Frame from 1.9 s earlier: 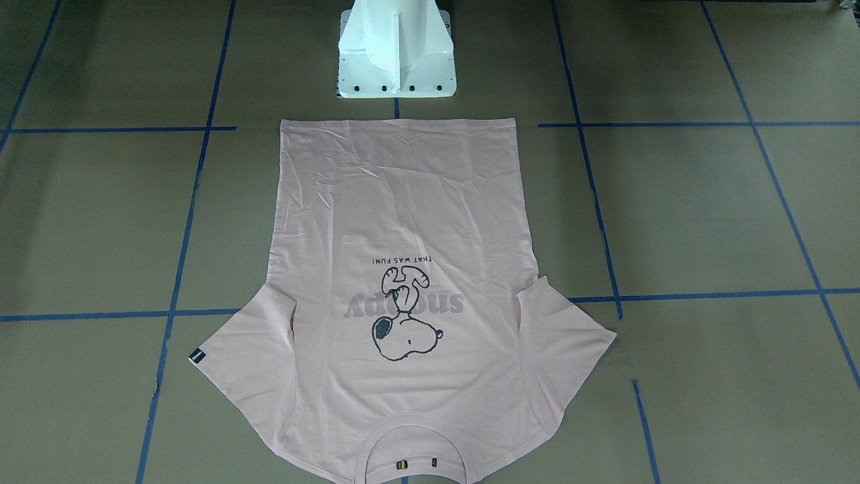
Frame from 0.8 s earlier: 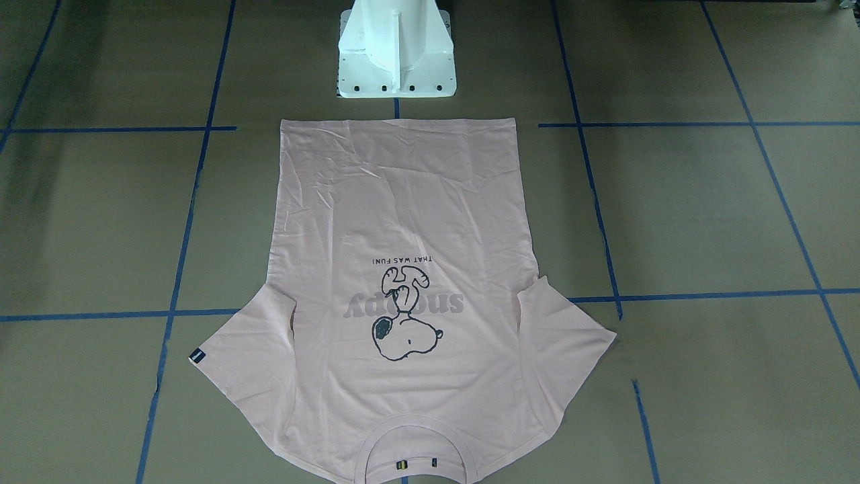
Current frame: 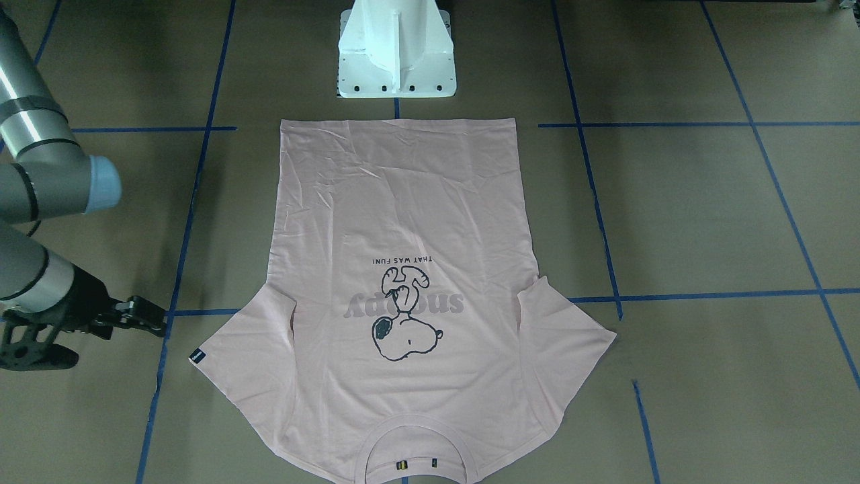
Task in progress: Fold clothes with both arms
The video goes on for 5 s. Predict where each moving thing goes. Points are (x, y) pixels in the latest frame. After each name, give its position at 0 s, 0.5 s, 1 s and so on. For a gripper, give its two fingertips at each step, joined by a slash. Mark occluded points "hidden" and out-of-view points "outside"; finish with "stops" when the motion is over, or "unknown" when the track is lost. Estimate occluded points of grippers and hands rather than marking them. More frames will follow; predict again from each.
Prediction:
robot's left gripper: outside outside outside outside outside outside outside outside outside/(847, 156) (760, 274)/(713, 265) (661, 331)/(615, 329)
robot's right gripper: (159, 331)/(109, 334) (214, 357)/(176, 350) (212, 366)/(182, 360) (211, 368)/(184, 362) (203, 367)/(192, 365) (221, 369)/(220, 369) (288, 373)/(287, 373) (315, 376)/(303, 372) (349, 358)/(300, 352) (277, 329)/(227, 325) (211, 286)/(165, 284)

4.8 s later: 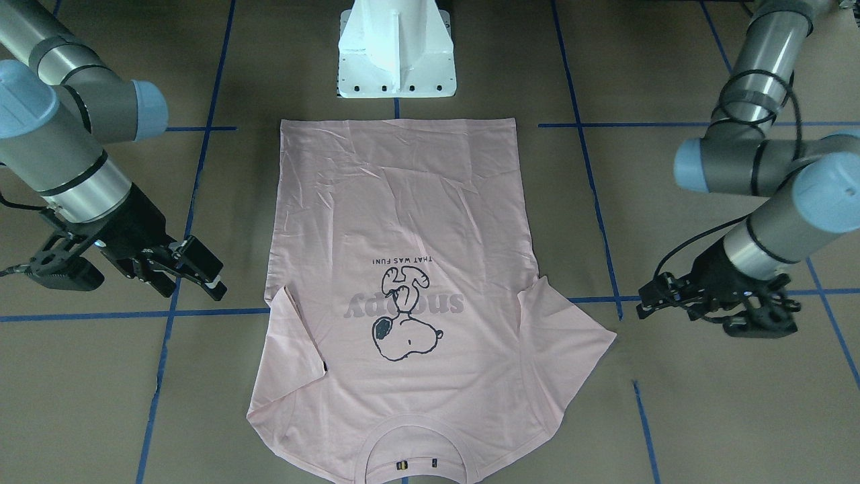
robot's left gripper: (690, 320)/(642, 316) (632, 334)/(592, 332) (621, 338)/(595, 337) (619, 339)/(598, 338) (609, 342)/(608, 342) (566, 339)/(566, 339) (512, 350)/(512, 350) (505, 369)/(504, 369) (510, 376)/(501, 376) (513, 355)/(479, 354) (517, 288)/(484, 285)
robot's right gripper: (222, 297)/(176, 294) (203, 280)/(157, 278) (201, 278)/(156, 276) (201, 279)/(156, 277) (200, 280)/(155, 278) (200, 280)/(155, 278) (199, 281)/(154, 278) (201, 281)/(156, 279) (207, 281)/(162, 278) (215, 275)/(170, 273) (274, 245)/(234, 238)

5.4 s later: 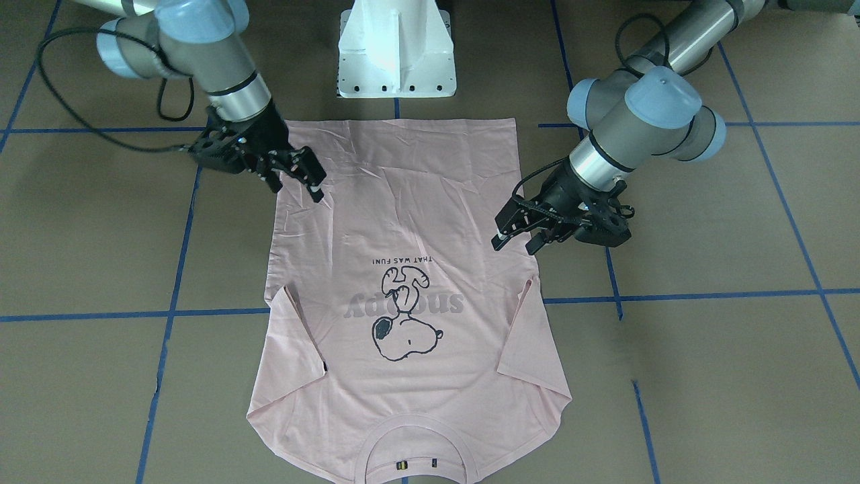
robot's left gripper: (526, 248)/(494, 243) (533, 241)/(500, 236) (534, 238)/(499, 233) (533, 235)/(498, 229) (534, 237)/(499, 231) (534, 237)/(499, 231) (534, 237)/(499, 231) (533, 236)/(498, 231) (532, 187)/(500, 187) (523, 132)/(495, 139) (521, 121)/(496, 130)
robot's right gripper: (329, 180)/(292, 172) (326, 137)/(295, 127) (303, 134)/(275, 123) (298, 135)/(275, 125) (297, 133)/(278, 125) (297, 131)/(281, 124) (291, 128)/(285, 126) (289, 124)/(289, 124) (293, 118)/(292, 117) stops

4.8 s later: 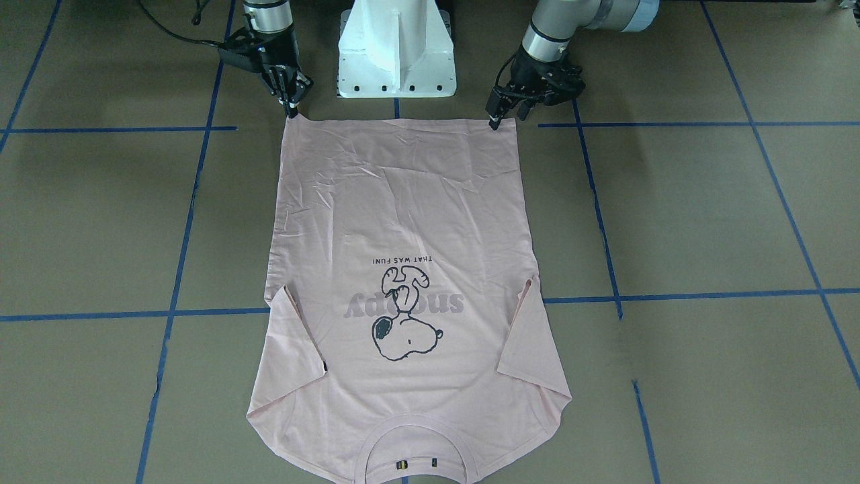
pink Snoopy T-shirt: (406, 307) (406, 307) (406, 307) (405, 302) (402, 283) (400, 264) (400, 278) (401, 302) (402, 320) stops
robot's left gripper: (519, 121)/(494, 130) (523, 122)/(501, 131) (520, 125)/(508, 130) (511, 125)/(511, 126) (507, 112)/(507, 112) (503, 64)/(503, 64) (505, 100)/(504, 100) (531, 199)/(531, 199) (567, 273)/(566, 273) (564, 317)/(564, 317) (564, 342)/(564, 342)
robot's right gripper: (293, 117)/(293, 117) (293, 117)/(293, 117) (293, 118)/(292, 118) (292, 118)/(292, 118) (289, 109)/(289, 108) (272, 78)/(272, 78) (285, 118)/(285, 118) (271, 218)/(270, 218) (240, 289)/(239, 289) (257, 341)/(256, 341) (256, 363)/(255, 363)

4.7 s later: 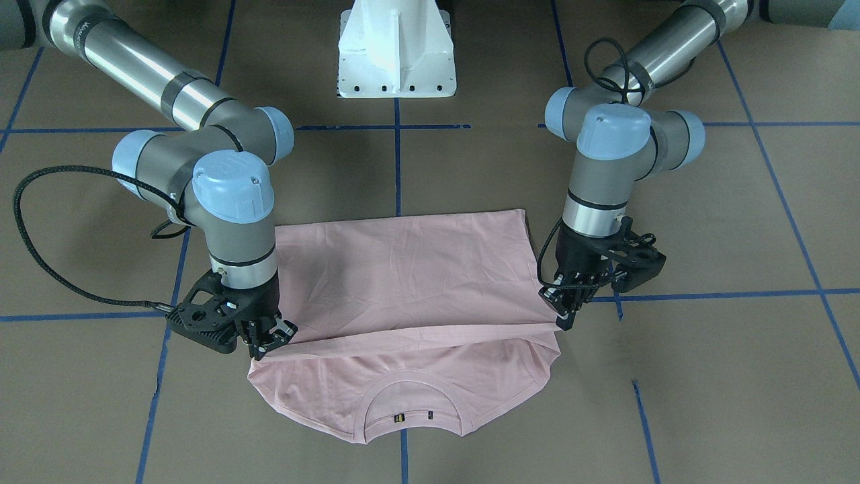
robot's left gripper: (563, 330)/(563, 330) (564, 345)/(563, 345) (563, 345)/(562, 346) (568, 340)/(552, 347) (563, 329)/(542, 336) (561, 325)/(540, 332) (561, 323)/(541, 330) (562, 323)/(542, 330) (564, 323)/(544, 330) stops
robot's right gripper: (260, 355)/(259, 354) (255, 365)/(254, 364) (263, 370)/(261, 369) (283, 376)/(245, 362) (271, 291)/(231, 278) (275, 244)/(253, 230) (282, 236)/(262, 223) (282, 234)/(264, 223) (273, 233)/(265, 228) (272, 230)/(272, 230) (265, 213)/(265, 213)

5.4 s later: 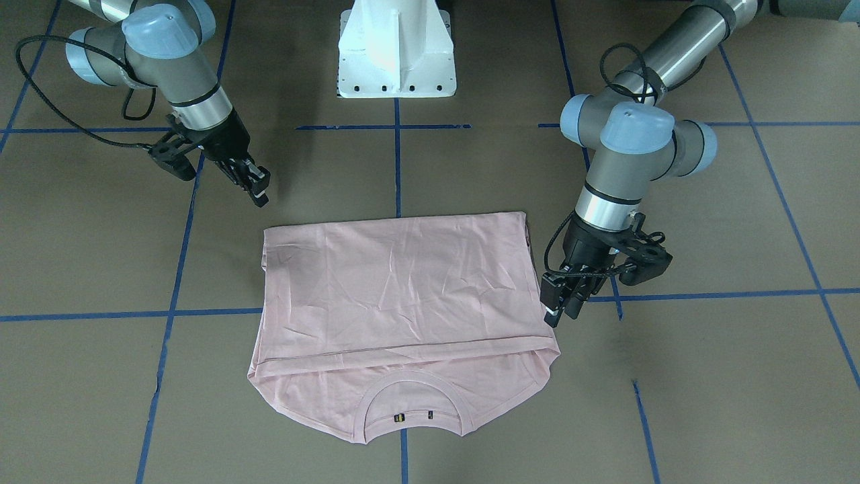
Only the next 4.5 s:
pink Snoopy T-shirt: (402, 324) (402, 324) (402, 324) (402, 324) (399, 318) (378, 271) (357, 225) (343, 194) (341, 187) (338, 180)
robot's left gripper: (569, 320)/(549, 328) (568, 320)/(549, 328) (567, 319)/(548, 327) (569, 316)/(551, 324) (570, 315)/(551, 323) (569, 315)/(550, 322) (564, 312)/(547, 319) (540, 291)/(523, 295) (522, 231)/(492, 235) (504, 170)/(477, 181)
robot's right gripper: (264, 205)/(264, 205) (282, 231)/(262, 219) (283, 236)/(261, 223) (286, 244)/(266, 231) (279, 241)/(273, 238) (274, 222)/(273, 222) (282, 124)/(281, 124) (296, 63)/(291, 62) (300, 94)/(276, 89) (289, 134)/(258, 126)

